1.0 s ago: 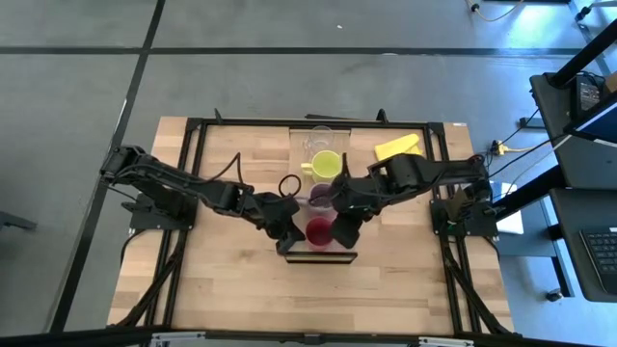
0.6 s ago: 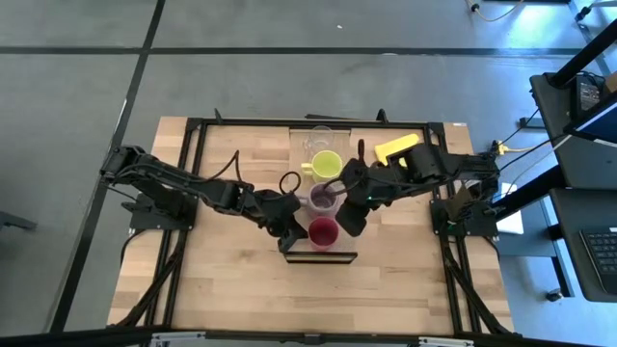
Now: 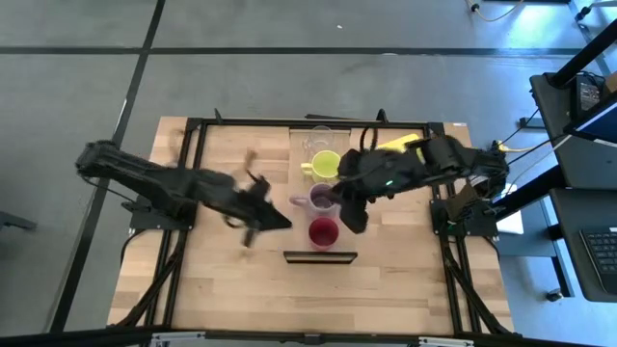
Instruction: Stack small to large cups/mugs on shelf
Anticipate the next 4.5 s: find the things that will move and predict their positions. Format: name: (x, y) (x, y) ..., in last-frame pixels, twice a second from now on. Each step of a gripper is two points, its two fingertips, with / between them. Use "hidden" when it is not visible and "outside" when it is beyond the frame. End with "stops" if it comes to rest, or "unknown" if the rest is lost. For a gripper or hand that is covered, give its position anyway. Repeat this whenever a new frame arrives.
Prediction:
robot's left gripper: (294, 226)/(294, 226) (207, 202)/(207, 202) (187, 205)/(187, 205) (233, 197)/(233, 197) (243, 202)/(243, 202) (243, 209)/(243, 209) stops
robot's right gripper: (330, 200)/(333, 192) (347, 223)/(344, 214) (359, 205)/(357, 196) (396, 194)/(395, 186) (384, 222)/(382, 215) (383, 230)/(381, 223) stops

